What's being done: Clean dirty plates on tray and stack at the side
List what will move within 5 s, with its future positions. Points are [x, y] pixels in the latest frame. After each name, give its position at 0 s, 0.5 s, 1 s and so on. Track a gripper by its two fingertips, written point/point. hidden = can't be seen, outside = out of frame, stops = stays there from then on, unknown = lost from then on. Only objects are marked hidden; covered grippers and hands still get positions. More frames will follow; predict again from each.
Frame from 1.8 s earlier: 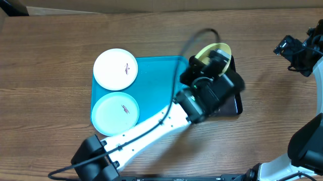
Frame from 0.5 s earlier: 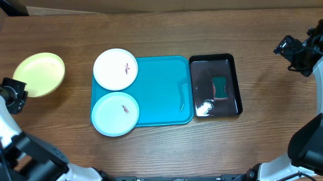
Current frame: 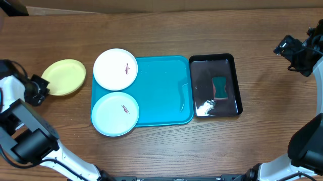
yellow plate: [64, 77] [71, 74] stops
pinkish white plate: [116, 69] [116, 69] [116, 69] [116, 69] [123, 71] [136, 74] [149, 77] [157, 80] [161, 83] stops
robot's left gripper: [46, 91]/[46, 91] [50, 86]/[58, 76] [73, 61]/[81, 57] [87, 67]/[95, 64] [90, 72]/[97, 70] [101, 73]/[101, 73] [122, 79]/[122, 79] [138, 84]/[138, 84] [138, 88]/[142, 87] [132, 80]/[139, 79] [138, 82]/[151, 81]

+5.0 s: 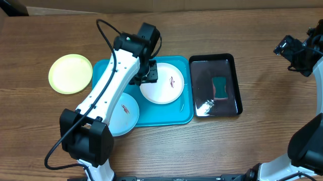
robot's left gripper: [138, 82]/[151, 81] [134, 92]/[143, 89] [136, 91]/[141, 89] [139, 93]/[139, 92] [136, 96]/[140, 95] [135, 96]/[141, 94] [136, 93]/[142, 91] [136, 94]/[140, 92] [137, 96]/[139, 95] [138, 95]/[138, 95] [137, 93]/[141, 92]
robot's right gripper: [277, 52]/[299, 66] [277, 52]/[299, 66] [277, 52]/[299, 66] [277, 52]/[299, 66] [277, 52]/[299, 66] [269, 53]/[289, 68] [244, 63]/[259, 70] [219, 76]/[236, 76] [220, 80]/[235, 80] [219, 83]/[234, 83] [210, 92]/[224, 90]

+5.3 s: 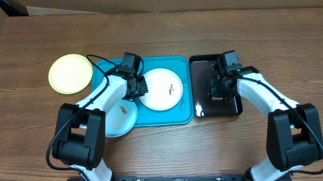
green sponge: [219, 88] [217, 89] [217, 89] [217, 89] [217, 89] [217, 89] [215, 85] [214, 81] [215, 82] [214, 84] [214, 85]
robot's right gripper: [211, 93]/[225, 91] [215, 93]/[221, 92] [213, 93]/[224, 92] [213, 91]/[224, 90] [213, 91]/[225, 90] [214, 92]/[225, 91] [220, 94]/[221, 94] [218, 80]/[219, 80] [217, 83]/[217, 83] [219, 87]/[220, 87] [219, 86]/[219, 86]

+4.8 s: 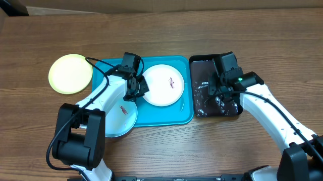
pinkish white plate: [163, 85] [163, 86] [164, 89] [166, 91] [166, 91] [166, 91] [167, 91] [168, 91] [167, 92] stops
green sponge: [214, 85] [215, 85] [213, 83] [213, 83] [212, 82] [214, 79] [215, 68] hidden hidden hidden [169, 89]
robot's left gripper: [140, 93]/[140, 92] [141, 93]/[141, 93] [141, 97]/[141, 97] [143, 98]/[143, 98] [143, 98]/[143, 98] [143, 98]/[143, 98] [145, 98]/[145, 98] [146, 98]/[146, 98] [144, 98]/[144, 98] stops
robot's right gripper: [219, 86]/[220, 86] [219, 86]/[220, 86] [219, 86]/[219, 86] [219, 85]/[219, 85] [216, 84]/[216, 84] [218, 79]/[218, 79] [216, 72]/[216, 72] [186, 80]/[186, 80] [185, 81]/[185, 81] [185, 90]/[185, 90] [172, 94]/[172, 94]

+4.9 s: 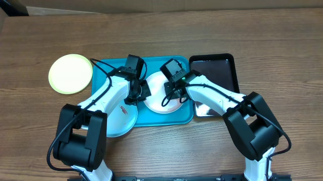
pinkish white plate: [165, 92] [165, 92] [165, 92] [165, 92] [165, 92] [164, 91] [159, 63] [180, 59] [207, 54] [210, 58] [213, 62]
green sponge: [170, 90] [167, 83] [203, 80] [218, 84] [220, 86] [220, 85] [220, 85] [220, 85] [220, 85] hidden hidden
robot's left gripper: [142, 98]/[142, 98] [142, 98]/[142, 98] [141, 98]/[144, 97] [138, 98]/[146, 96] [138, 99]/[143, 97] [141, 97]/[141, 97] [137, 67]/[137, 67] [157, 60]/[157, 60] [186, 55]/[186, 55] [197, 54]/[198, 54] [207, 59]/[207, 59]
robot's right gripper: [176, 93]/[176, 93] [168, 87]/[168, 87] [216, 78]/[216, 78] [214, 89]/[230, 90] [228, 65]/[247, 68] [252, 65]/[276, 73] stops

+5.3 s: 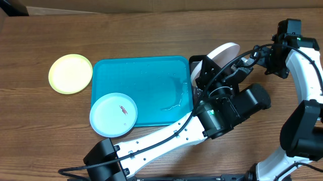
pinkish white plate: [215, 65] [198, 69] [140, 61] [86, 63] [58, 73] [65, 70] [68, 72] stops
light blue plate: [114, 115] [114, 115] [114, 115] [114, 115] [114, 115] [114, 115] [114, 115] [114, 115] [114, 115] [115, 112] [123, 97]
robot's left gripper: [205, 59]/[206, 59] [191, 59]/[191, 59] [119, 59]/[119, 59] [41, 84]/[41, 84] [42, 90]/[42, 90] [47, 87]/[50, 82] [59, 107]/[71, 87] [80, 121]/[91, 111] [88, 125]/[93, 120] [93, 128]/[94, 127] [104, 109]/[104, 109]

